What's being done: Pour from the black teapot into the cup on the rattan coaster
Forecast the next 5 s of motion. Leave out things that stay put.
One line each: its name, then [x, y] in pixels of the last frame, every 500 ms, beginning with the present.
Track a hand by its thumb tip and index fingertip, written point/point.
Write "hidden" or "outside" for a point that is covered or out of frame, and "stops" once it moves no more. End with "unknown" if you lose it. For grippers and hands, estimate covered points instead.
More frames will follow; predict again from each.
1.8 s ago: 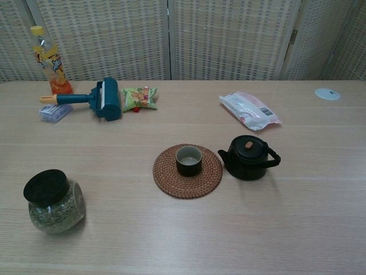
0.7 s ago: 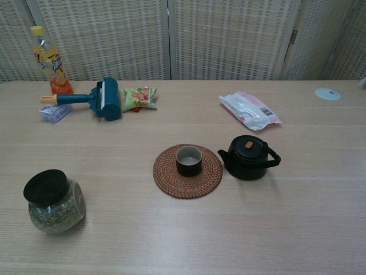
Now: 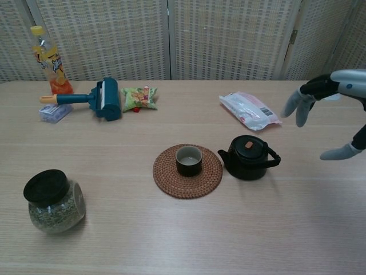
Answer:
black teapot: [248, 158] [248, 158] [248, 158] [248, 158] [248, 158] [248, 158] [248, 159] [250, 162] [251, 165] stops
five-fingered robot hand: [322, 157]/[300, 125] [299, 167]/[283, 139] [283, 178]/[268, 151] [264, 176]/[262, 151] [256, 176]/[264, 156] [249, 178]/[265, 161] [248, 184]/[265, 166] [252, 194]/[269, 173] [257, 202]/[276, 179] [262, 209]/[281, 184] [262, 209]/[289, 185]

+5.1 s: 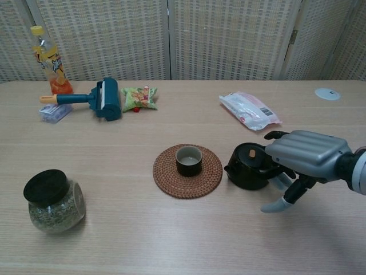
black teapot: [252, 166] [251, 166] [260, 167] [264, 164] [268, 152] [279, 139] [274, 138] [267, 138] [257, 138] [249, 139] [241, 136]
five-fingered robot hand: [262, 209]/[290, 186] [258, 199]/[286, 174] [246, 167]/[283, 149] [241, 136]/[281, 128] [246, 118]/[281, 116] [252, 117]/[284, 111] [249, 117]/[282, 111] [243, 116]/[275, 111] [233, 117]/[264, 113] [225, 119]/[255, 114] [215, 118]/[243, 112]

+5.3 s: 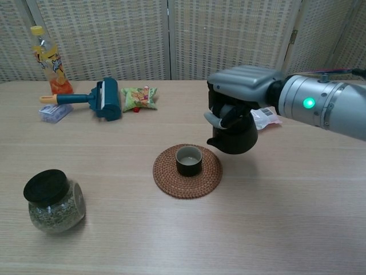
black teapot: [233, 129] [221, 125] [213, 126] [210, 125] [209, 123] [209, 121] [209, 120] [207, 122] [208, 126] [214, 131] [238, 127]
five-fingered robot hand: [205, 115]/[233, 108] [189, 116]/[214, 107] [180, 122]/[202, 112] [177, 123]/[198, 113] [177, 124]/[197, 114] [177, 126]/[196, 116] [177, 126]/[196, 116] [176, 129]/[194, 119] [176, 129]/[196, 119] [181, 122]/[204, 112] [214, 111]/[239, 99]

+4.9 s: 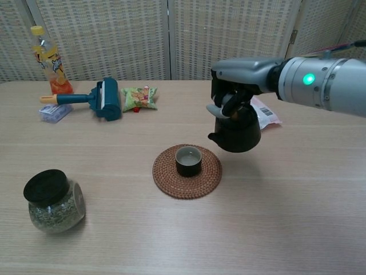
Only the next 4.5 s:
black teapot: [236, 125] [246, 134] [259, 141] [263, 142] [267, 146] stops
five-fingered robot hand: [208, 107]/[233, 98] [237, 127]/[264, 103] [248, 131]/[273, 109] [251, 137]/[276, 115] [252, 143]/[274, 122] [252, 143]/[265, 125] [258, 136]/[256, 109] [310, 119]/[302, 87] outside outside

